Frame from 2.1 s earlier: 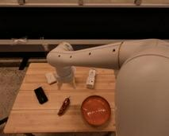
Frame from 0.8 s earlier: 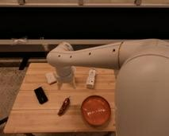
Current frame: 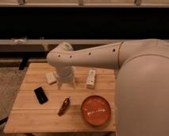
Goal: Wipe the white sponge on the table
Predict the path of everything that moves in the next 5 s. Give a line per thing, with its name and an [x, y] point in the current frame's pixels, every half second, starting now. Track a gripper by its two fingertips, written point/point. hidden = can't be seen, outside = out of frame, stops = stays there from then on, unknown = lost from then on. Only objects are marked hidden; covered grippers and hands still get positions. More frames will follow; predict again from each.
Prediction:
white sponge: [51, 78] [51, 78] [51, 78] [51, 78] [51, 78] [51, 78] [51, 78] [51, 79] [53, 79] [53, 82] [55, 87]
robot's right gripper: [59, 90]/[76, 88] [58, 90]/[74, 87] [47, 90]/[62, 85] [42, 90]/[56, 84] [41, 86]/[54, 80] [44, 82]/[56, 77] [46, 82]/[58, 77] [49, 81]/[56, 79] [52, 81]/[53, 80] [53, 84]/[54, 83] [58, 87]/[59, 86]

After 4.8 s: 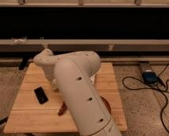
white sponge: [55, 85] [57, 89] [50, 92] [43, 91] hidden hidden hidden hidden hidden [54, 87] [51, 89]
black smartphone: [41, 95] [41, 95] [39, 96] [34, 95] [31, 94] stops
robot's right gripper: [56, 86]/[57, 85] [57, 90]/[58, 90] [52, 94]/[53, 93] [45, 93]/[46, 92] [40, 88]/[41, 88] [43, 83]/[43, 82] [50, 78]/[51, 78] [57, 79]/[58, 79] [60, 82]/[61, 81] [57, 87]/[58, 86] [53, 90]/[54, 89]

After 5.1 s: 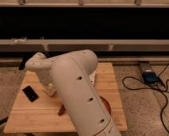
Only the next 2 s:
white sponge: [50, 90] [45, 90] [43, 87] [45, 84] [45, 84]
robot's right gripper: [52, 90]/[53, 89] [43, 94]/[50, 87] [36, 94]/[50, 82] [40, 87]/[54, 78] [40, 85]/[53, 77]

